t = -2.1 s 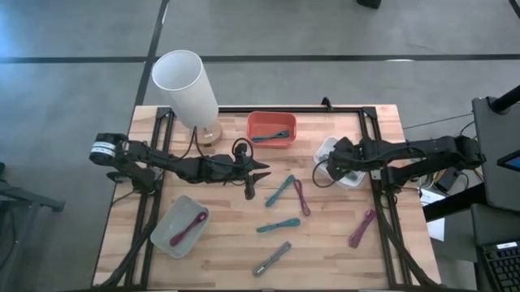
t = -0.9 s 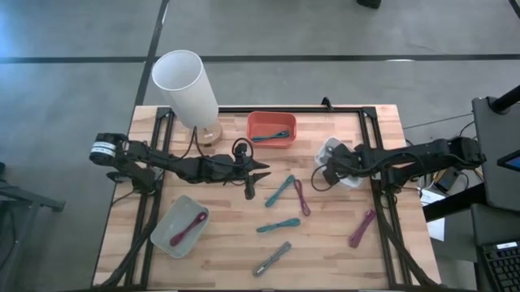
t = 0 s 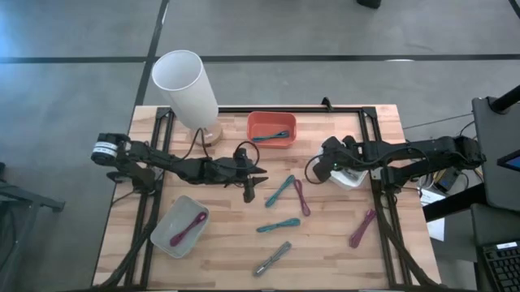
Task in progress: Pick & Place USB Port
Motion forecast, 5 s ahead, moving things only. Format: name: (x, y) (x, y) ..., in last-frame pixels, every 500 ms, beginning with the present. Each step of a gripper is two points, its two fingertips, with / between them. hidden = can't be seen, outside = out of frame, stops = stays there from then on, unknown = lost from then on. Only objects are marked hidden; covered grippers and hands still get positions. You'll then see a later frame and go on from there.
teal plastic utensil: (280, 191) (280, 191) (280, 185) (280, 180) (276, 158) (272, 132) (265, 130) (266, 133) (268, 135) (272, 135) (272, 135)
robot's left gripper: (266, 171)/(268, 177) (275, 181)/(278, 189) (277, 187)/(279, 195) (276, 188)/(276, 188) (272, 158)/(272, 159) (269, 132)/(269, 132) (262, 132)/(262, 132) (263, 133)/(263, 134) (264, 129)/(266, 134) (269, 131)/(271, 137) (262, 132)/(263, 138)
robot's right gripper: (319, 158)/(325, 153) (318, 158)/(323, 153) (319, 159)/(324, 154) (319, 159)/(324, 154) (319, 158)/(323, 154) (319, 158)/(323, 154) (319, 158)/(323, 154) (319, 159)/(323, 156) (318, 161)/(321, 158) (307, 173)/(310, 167) (300, 196)/(301, 189)

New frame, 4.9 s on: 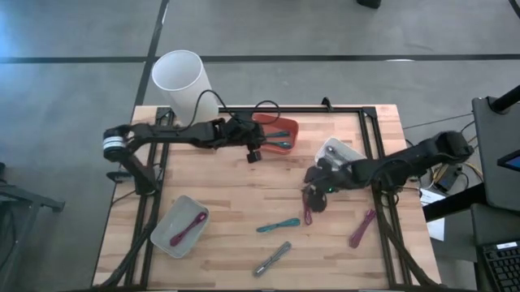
teal plastic utensil: (279, 225) (279, 225) (279, 225) (278, 224) (274, 192) (274, 150) (274, 131) stops
robot's left gripper: (264, 132)/(265, 138) (258, 133)/(259, 139) (254, 136)/(256, 142) (253, 138)/(254, 143) (251, 138)/(253, 144) (250, 142)/(251, 145) (250, 145)/(251, 148) (250, 146)/(250, 149) stops
robot's right gripper: (302, 191)/(304, 183) (290, 223)/(289, 215) (286, 230)/(285, 221) (285, 225)/(284, 224) (282, 192)/(282, 191) (279, 156)/(279, 155) (281, 133)/(281, 132) (280, 137)/(281, 136) (282, 137)/(282, 136) (277, 139)/(278, 137) (275, 139)/(277, 133)

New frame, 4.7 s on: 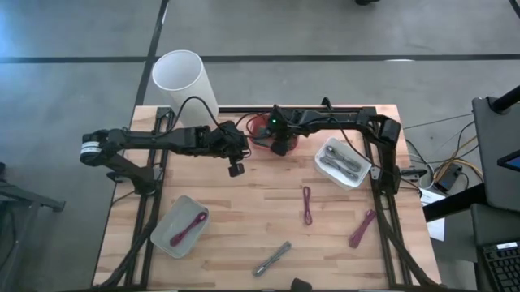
purple plastic utensil: (307, 205) (307, 205) (307, 205) (307, 205) (307, 205) (307, 206) (308, 206) (300, 179) (295, 173) (291, 171) (276, 169)
robot's left gripper: (248, 148)/(248, 151) (248, 149)/(248, 152) (249, 157)/(250, 160) (249, 156)/(250, 159) (249, 156)/(250, 159) (249, 156)/(250, 159) (249, 156)/(250, 159) (251, 155)/(252, 158) (253, 168)/(254, 172) (248, 165)/(248, 168) (262, 170)/(262, 173)
robot's right gripper: (277, 138)/(278, 133) (276, 146)/(278, 139) (293, 178)/(296, 172) (302, 196)/(305, 192) (304, 201)/(307, 197) (304, 200)/(308, 197) (303, 200)/(303, 200) (295, 176)/(295, 176) (293, 169)/(293, 169) (291, 164)/(291, 164) (271, 166)/(271, 166)

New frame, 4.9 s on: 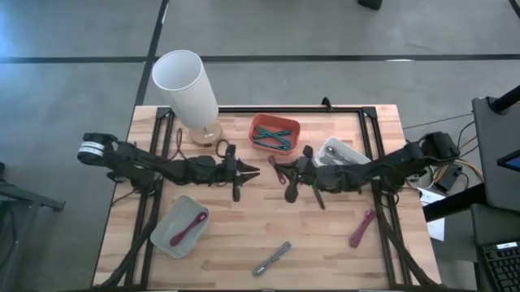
purple plastic utensil: (277, 170) (274, 169) (271, 168) (271, 169) (270, 168) (267, 168) (236, 170) (197, 191) (180, 222) (181, 228) (182, 231)
robot's left gripper: (259, 169)/(260, 172) (264, 170)/(264, 173) (265, 162)/(267, 173) (270, 161)/(273, 172) (276, 165)/(277, 168) (274, 168)/(274, 169) (243, 172)/(243, 172) (207, 194)/(207, 195) (182, 222)/(183, 223) (179, 227)/(179, 227) (182, 230)/(183, 231)
robot's right gripper: (275, 165)/(275, 165) (268, 167)/(268, 167) (269, 164)/(269, 164) (268, 166)/(268, 166) (268, 166)/(268, 166) (268, 170)/(270, 165) stops

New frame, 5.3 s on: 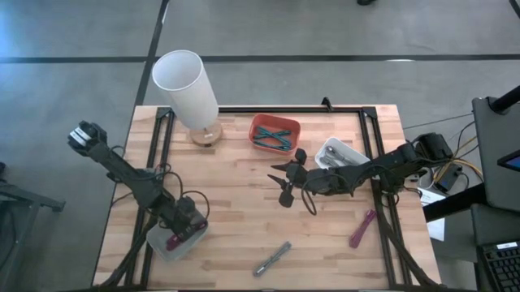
gray plastic utensil: (272, 259) (272, 259) (272, 259) (272, 259) (272, 258) (273, 253) (274, 249) (283, 226) (307, 194) (340, 165) (340, 165)
robot's left gripper: (183, 231)/(184, 232) (184, 231)/(185, 233) (191, 220)/(192, 222) (210, 194)/(210, 196) (210, 193)/(210, 196) (209, 194)/(210, 196) (210, 196)/(210, 198) (212, 198)/(212, 200) stops
robot's right gripper: (268, 175)/(271, 167) (268, 175)/(271, 168) (272, 212)/(270, 203) (287, 241)/(283, 233) (283, 256)/(279, 248) (279, 257)/(275, 250) (278, 251)/(278, 251) (287, 225)/(287, 224) (312, 191)/(312, 190) (343, 171)/(343, 171) (352, 170)/(352, 170)

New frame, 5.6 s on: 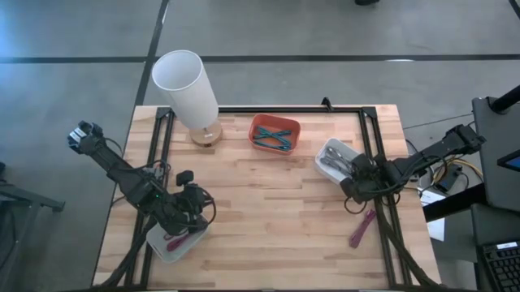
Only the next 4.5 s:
robot's left gripper: (213, 199)/(214, 201) (213, 199)/(214, 201) (213, 199)/(214, 201) (213, 199)/(214, 201) (215, 192)/(215, 194) (216, 181)/(216, 183) (216, 172)/(217, 174) (217, 167)/(218, 169) stops
robot's right gripper: (352, 171)/(353, 171) (350, 169)/(350, 168) (348, 170)/(352, 167) (342, 172)/(347, 168) (326, 190)/(331, 187) (326, 222)/(333, 221) (343, 238)/(351, 237) (362, 238)/(370, 236) (353, 238)/(361, 237) (352, 238)/(357, 237)

